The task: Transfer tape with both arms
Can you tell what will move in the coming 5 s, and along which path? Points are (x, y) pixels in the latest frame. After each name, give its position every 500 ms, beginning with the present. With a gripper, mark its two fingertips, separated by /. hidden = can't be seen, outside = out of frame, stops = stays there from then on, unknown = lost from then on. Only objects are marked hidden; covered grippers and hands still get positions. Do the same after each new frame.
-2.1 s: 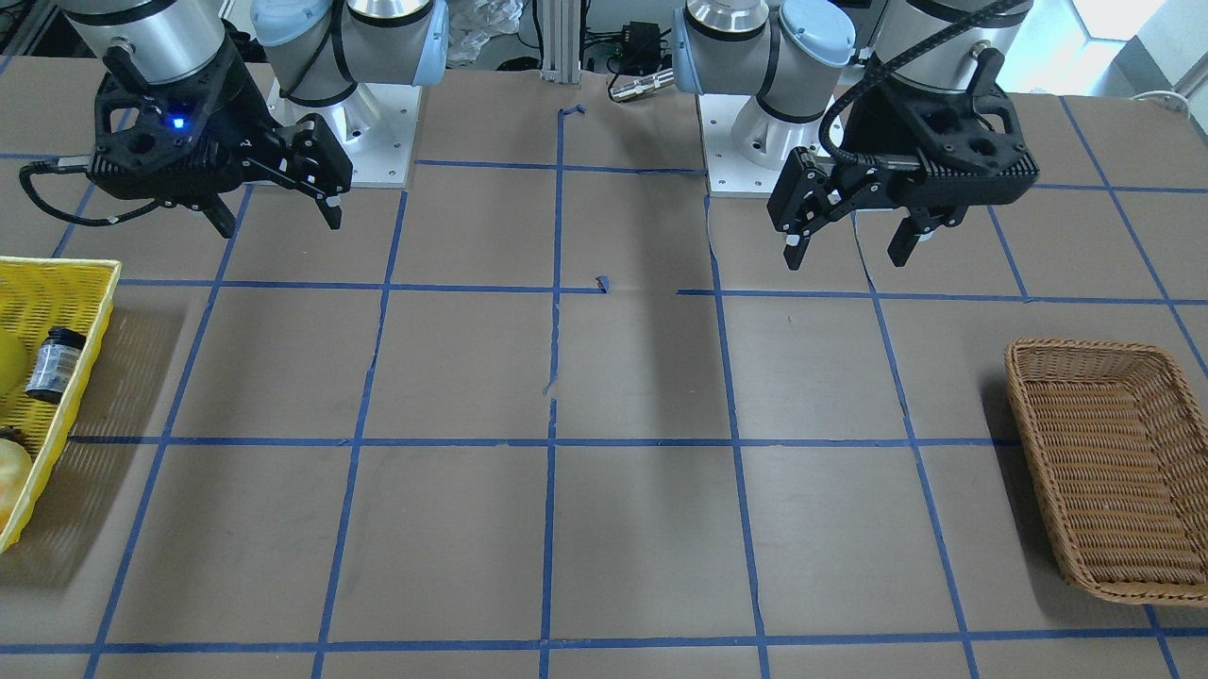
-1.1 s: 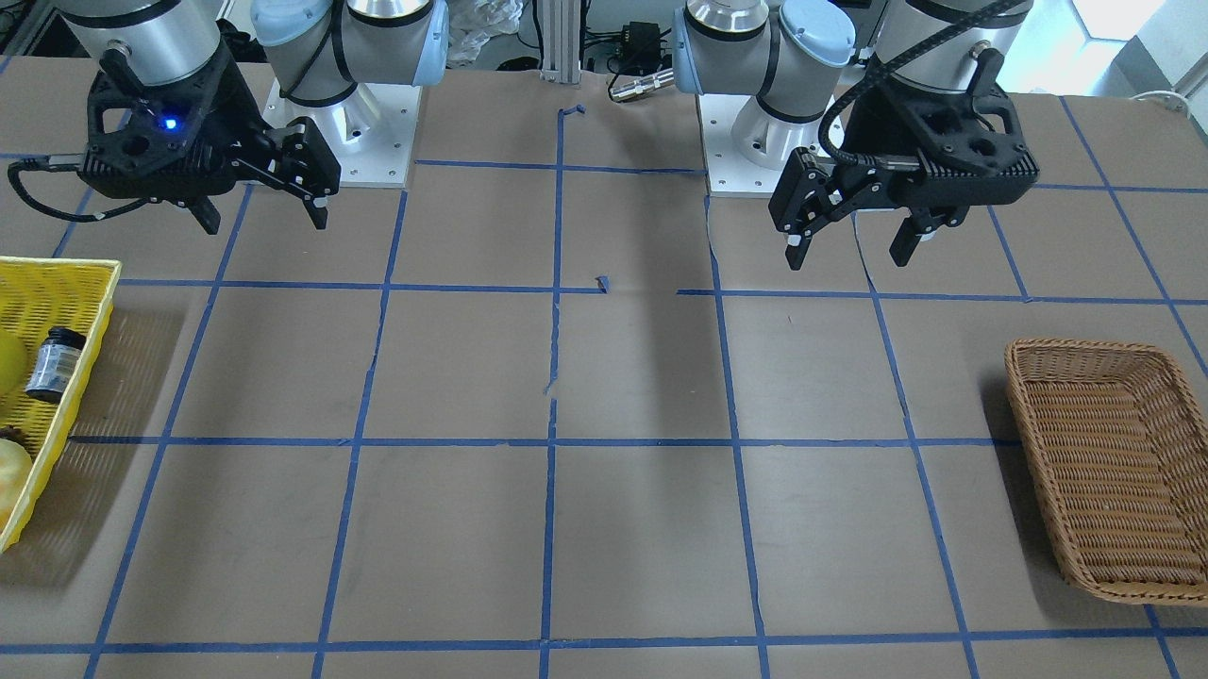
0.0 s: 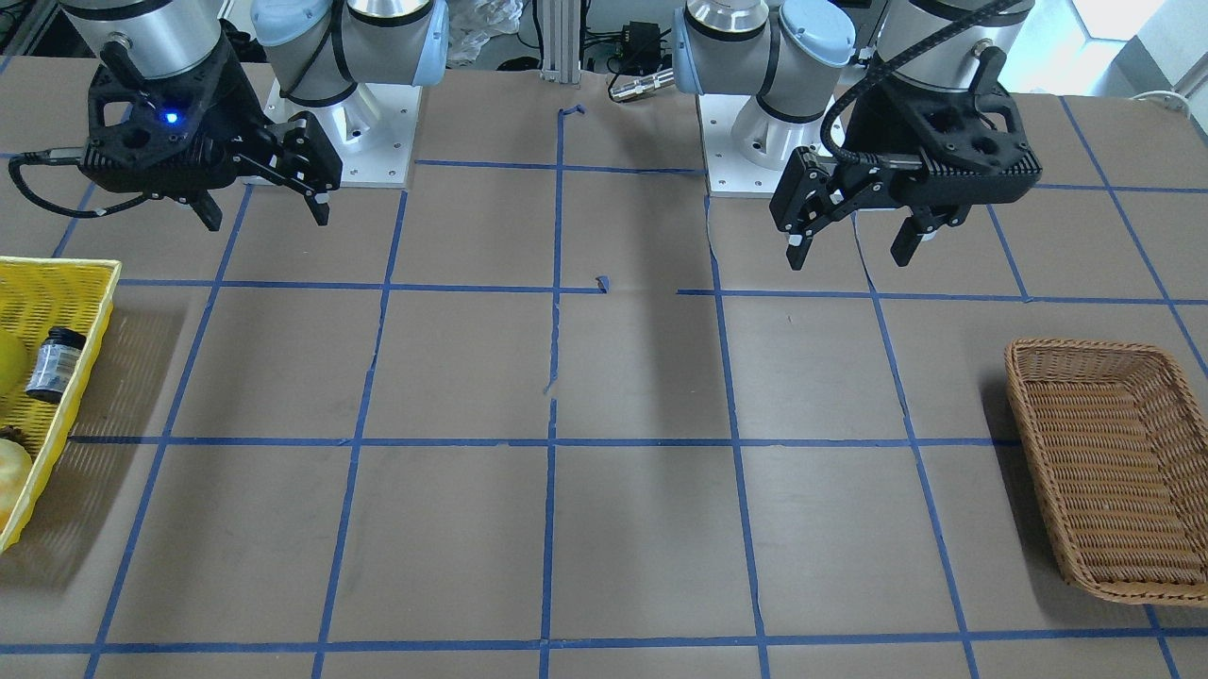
robot's right gripper: (321, 219)/(222, 223) (321, 218)/(222, 224) (321, 218)/(222, 224) (321, 219)/(221, 225) (248, 260)/(146, 257) (8, 305)/outside outside (4, 348)/outside (35, 331)/outside (40, 330)/outside outside

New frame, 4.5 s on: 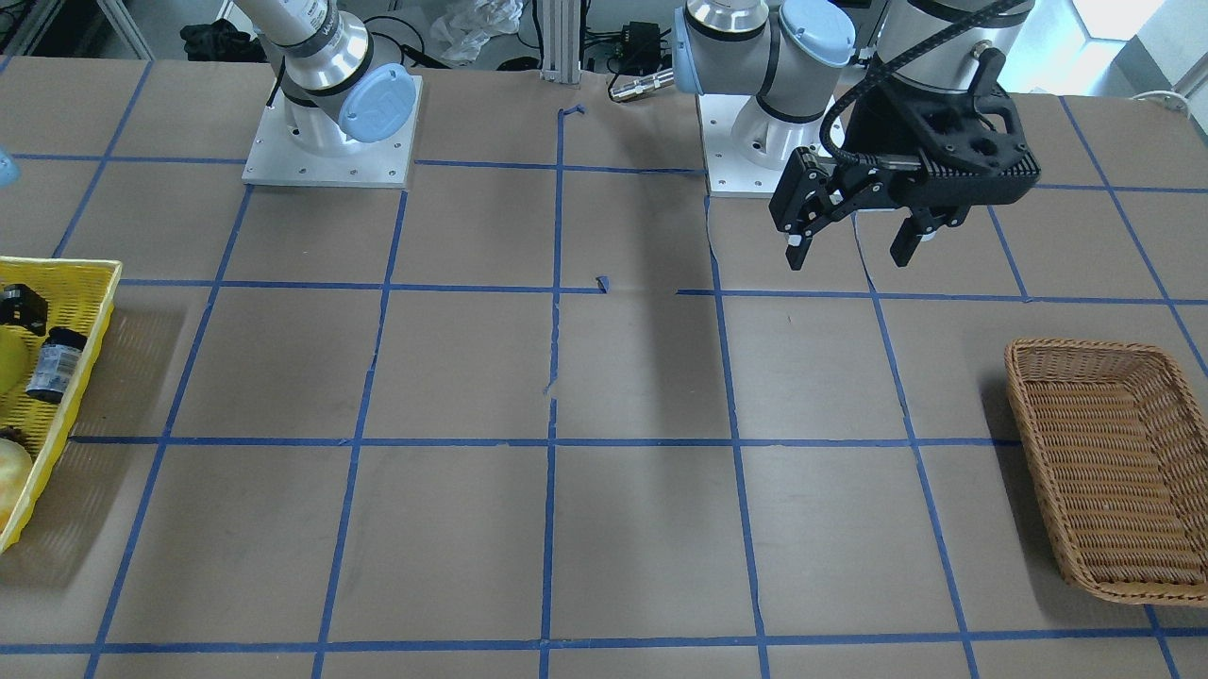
yellow tape roll: (0, 362) hidden hidden (97, 417) (293, 446) (489, 476) (542, 478) (553, 471) stops
robot's left gripper: (891, 260)/(796, 264) (891, 260)/(796, 264) (891, 260)/(797, 264) (891, 260)/(796, 264) (891, 260)/(796, 264) (892, 260)/(797, 264) (903, 262)/(809, 267) (898, 274)/(805, 280) (864, 326)/(775, 333) (749, 400)/(664, 408) (661, 451)/(581, 459)
robot's right gripper: (38, 331)/outside outside outside (157, 403)/(137, 401) (425, 458)/(408, 452) (562, 486)/(547, 478) (591, 482)/(576, 474) (603, 478)/(559, 455) (498, 445)/(423, 415) (382, 321)/(291, 318) (359, 289)/(265, 287)

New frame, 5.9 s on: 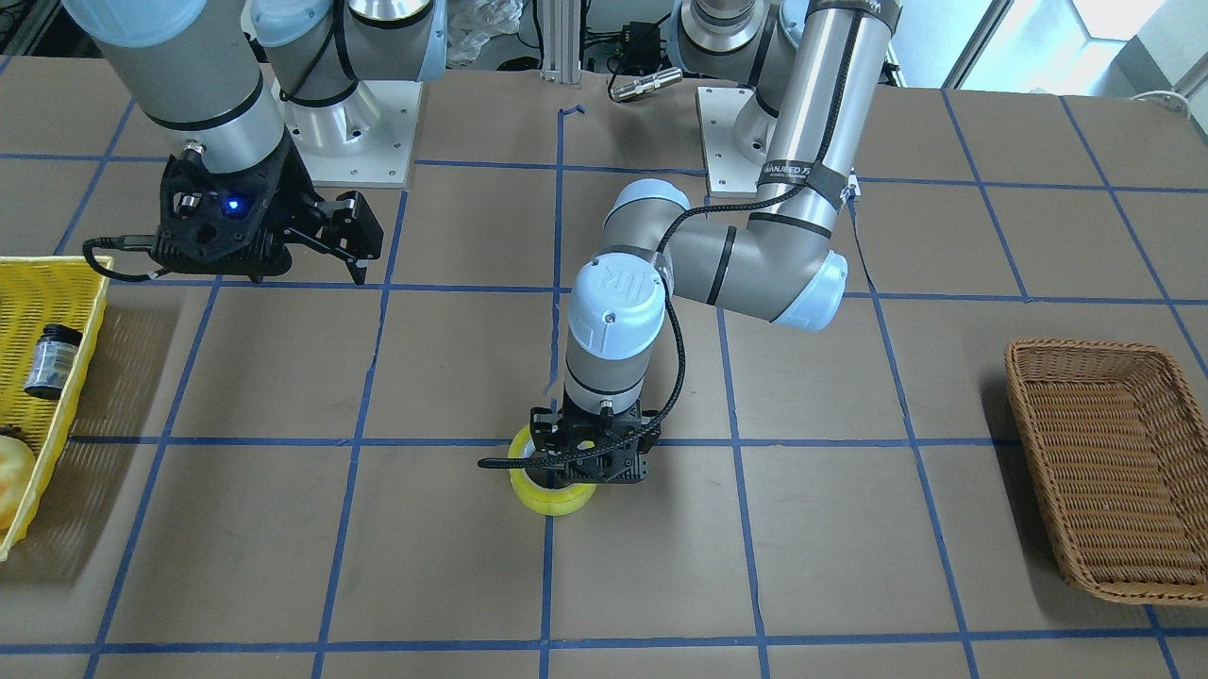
yellow tape roll: (555, 466) (593, 466) (679, 467) (764, 468) (903, 452) (1043, 437) (1149, 433) (1130, 474) (1124, 482) stops
robot's left gripper: (617, 458)/(561, 457) (598, 466)/(582, 466) (645, 468)/(628, 468) (813, 471)/(795, 469) (1001, 449)/(983, 446) (1172, 413)/(1153, 408) outside/(1200, 440) (1195, 466)/(1175, 460) (1196, 454)/(1127, 433) (1083, 392)/(1008, 379) (904, 321)/(827, 319)
robot's right gripper: (358, 276)/(265, 275) (352, 264)/(258, 262) (346, 266)/(251, 264) stops

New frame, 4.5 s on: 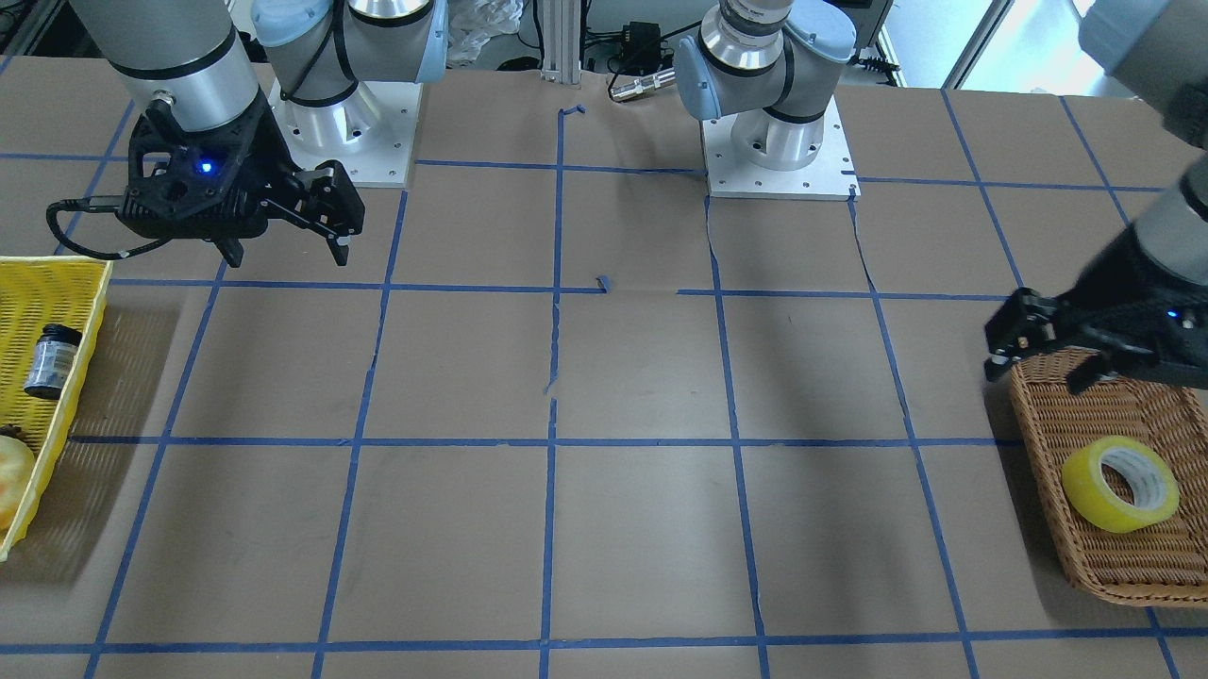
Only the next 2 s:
robot's left gripper: (1067, 386)/(991, 375) (895, 315)/(818, 313) (878, 260)/(797, 259) (885, 260)/(793, 260) (887, 251)/(796, 251)

